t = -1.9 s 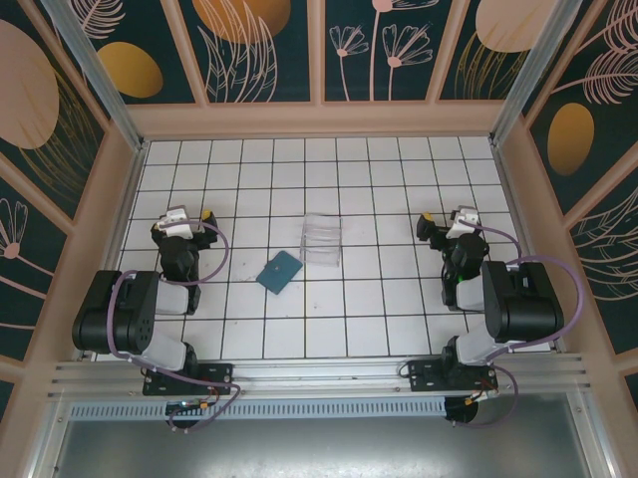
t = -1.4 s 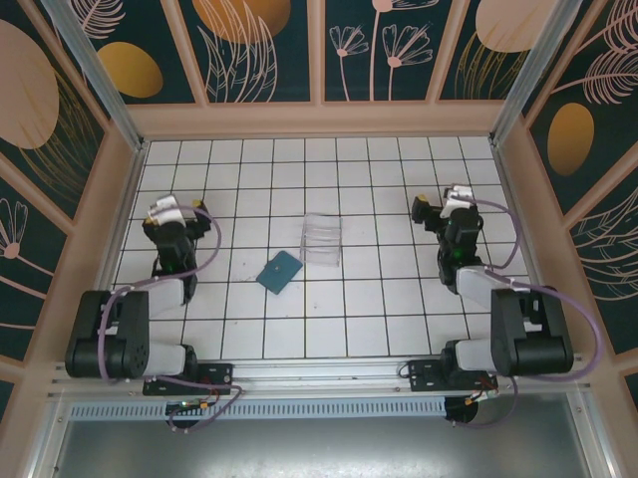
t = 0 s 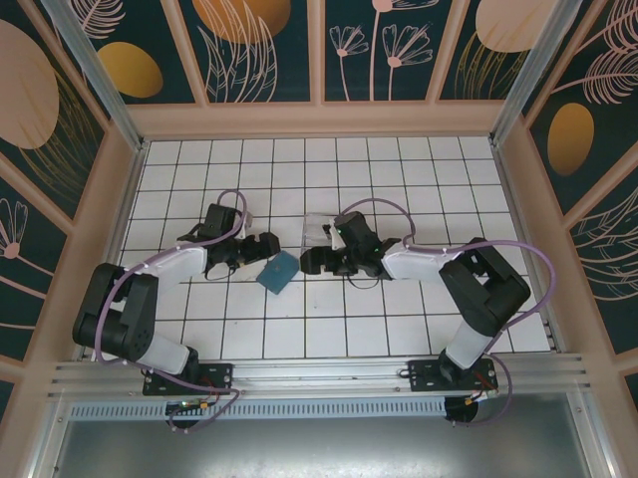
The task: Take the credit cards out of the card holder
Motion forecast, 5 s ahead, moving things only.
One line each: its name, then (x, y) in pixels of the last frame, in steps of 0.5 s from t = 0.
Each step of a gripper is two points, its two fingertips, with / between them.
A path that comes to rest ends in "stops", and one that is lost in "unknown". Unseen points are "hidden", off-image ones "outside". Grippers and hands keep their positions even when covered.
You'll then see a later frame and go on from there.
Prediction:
teal card holder: (279, 272) (279, 272) (283, 271) (284, 271) (281, 268) (285, 245) (291, 217) (297, 190) (295, 188) (296, 198) (298, 202)
robot's left gripper: (252, 250)/(277, 254) (260, 262)/(279, 266) (267, 273)/(282, 276) (269, 278)/(280, 279) (266, 274)/(275, 275) (257, 207)/(273, 215) (272, 179)/(283, 203) (288, 179)/(293, 204) (297, 195)/(297, 201) (294, 210)/(293, 217) (296, 215)/(295, 221)
robot's right gripper: (301, 267)/(322, 265) (300, 263)/(322, 265) (291, 276)/(309, 282) (284, 272)/(295, 277) (283, 271)/(286, 271) (296, 228)/(298, 228) (318, 195)/(321, 193) (311, 193)/(313, 191) (304, 196)/(308, 191) (305, 201)/(310, 185) (291, 195)/(294, 186)

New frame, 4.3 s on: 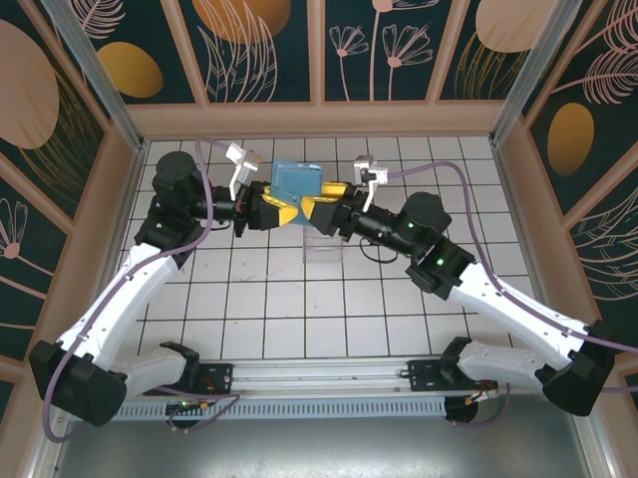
teal card holder: (296, 193) (295, 204) (302, 199) (316, 190) (320, 198) (320, 201) (320, 201) (319, 201) (324, 199) (331, 201) (332, 216)
robot's left gripper: (297, 204)/(296, 210) (295, 215)/(294, 221) (299, 206)/(295, 224) (276, 167)/(292, 198) (299, 183)/(310, 202) (305, 188)/(318, 207) (305, 190)/(315, 204) (299, 188)/(308, 199) (269, 173)/(283, 184) (284, 151)/(304, 183) (308, 179)/(313, 206)
robot's right gripper: (303, 201)/(312, 189) (298, 193)/(301, 179) (292, 192)/(294, 187) (310, 173)/(314, 171) (318, 181)/(322, 181) (316, 184)/(319, 184) (316, 184)/(320, 185) (316, 183)/(320, 184) (318, 182)/(322, 183) (331, 183)/(333, 179) (333, 211)/(334, 205)

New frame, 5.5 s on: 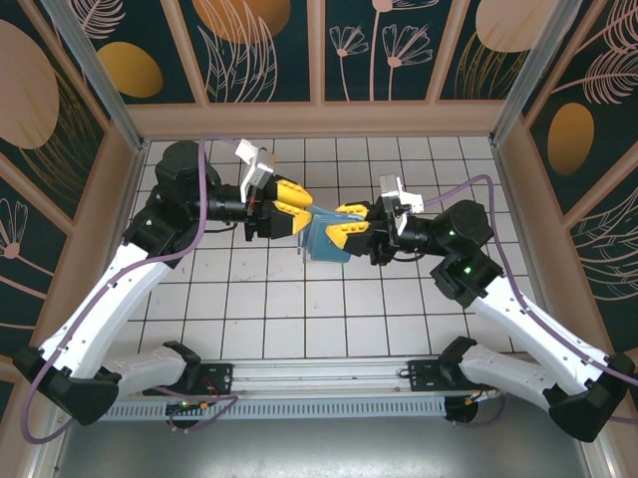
teal card holder: (331, 234) (324, 237) (320, 235) (319, 227) (319, 212) (315, 207) (313, 205) stops
robot's left gripper: (309, 198)/(309, 218) (308, 204)/(305, 226) (306, 213)/(301, 231) (304, 216)/(304, 216) (310, 196)/(310, 197) (298, 197)/(298, 198) stops
robot's right gripper: (329, 232)/(329, 224) (324, 236)/(323, 228) (314, 235)/(313, 228) (310, 224)/(310, 217) (314, 195)/(331, 177) (316, 197)/(336, 194) (315, 211)/(326, 203) (313, 225)/(322, 205) (323, 215)/(332, 200) (323, 214)/(329, 204) (319, 218)/(324, 207)

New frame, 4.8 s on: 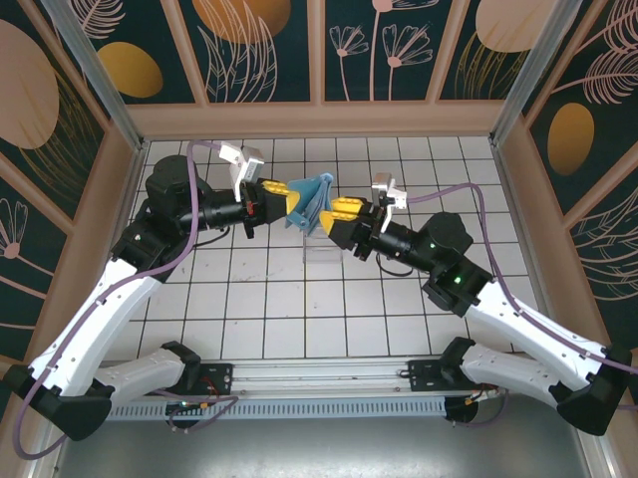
teal card holder: (309, 202) (308, 201) (309, 201) (313, 206) (313, 212) (303, 272) (308, 304) (320, 298) (328, 299) (333, 300) (333, 301)
robot's left gripper: (295, 195)/(296, 195) (296, 196)/(296, 196) (295, 193)/(295, 194) (299, 208)/(299, 208) (293, 201)/(293, 202) (289, 270)/(293, 274) (269, 286)/(279, 290) (270, 275)/(282, 281) (289, 265)/(300, 272) (329, 282)/(338, 288) (329, 287)/(335, 292)
robot's right gripper: (321, 216)/(325, 207) (319, 216)/(320, 211) (325, 200)/(326, 199) (326, 194)/(330, 191) (323, 201)/(324, 200) (307, 261)/(308, 261) (315, 293)/(316, 293) (331, 290)/(341, 290) (345, 282)/(358, 282) (366, 298)/(374, 298) (365, 297)/(374, 298)

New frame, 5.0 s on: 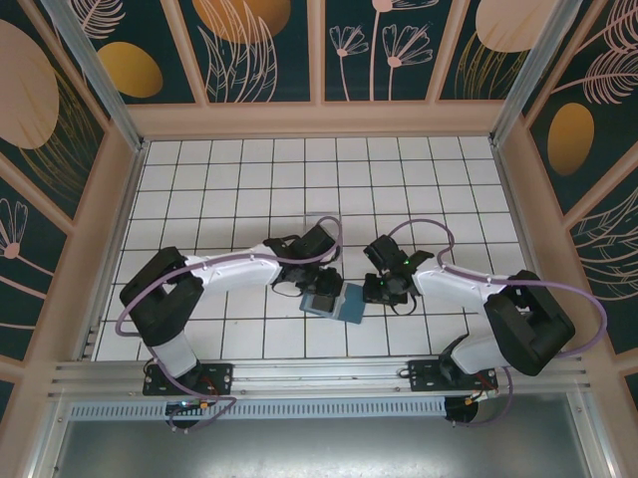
teal card holder: (333, 301) (324, 293) (322, 292) (323, 292) (327, 293) stops
robot's left gripper: (330, 287)/(336, 292) (310, 283)/(315, 288) (309, 282)/(315, 287) (308, 274)/(313, 278) (318, 281)/(322, 284) (335, 293)/(338, 295) (320, 291)/(323, 292) (302, 280)/(306, 282) (299, 288)/(304, 291) (303, 279)/(313, 283) (306, 287)/(312, 290)
robot's right gripper: (365, 298)/(374, 298) (363, 290)/(373, 290) (346, 262)/(351, 263) (322, 273)/(323, 274) (336, 294)/(336, 294) (338, 293)/(338, 293) (338, 293)/(338, 293) (338, 293)/(338, 293) (338, 292)/(338, 293) (337, 291)/(339, 292) (331, 287)/(335, 289)

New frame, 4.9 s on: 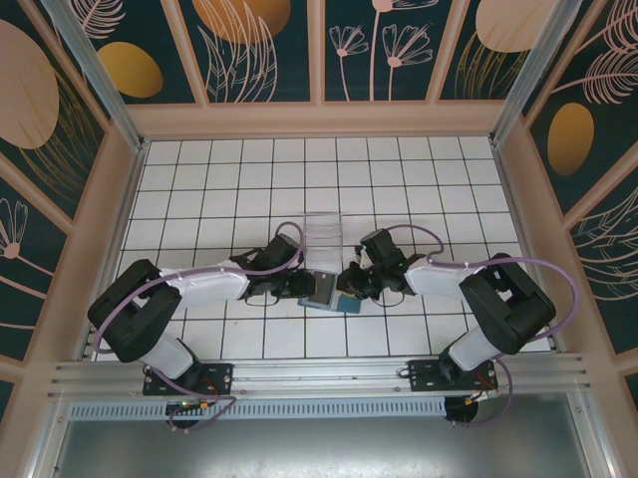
robot's right gripper: (334, 289)/(337, 290) (328, 286)/(332, 288) (326, 288)/(331, 290) (327, 288)/(331, 291) (327, 289)/(331, 291) (328, 289)/(332, 291) (330, 290)/(334, 292) (328, 290)/(332, 292) (327, 290)/(330, 291) (324, 290)/(327, 292) (320, 286)/(323, 288)

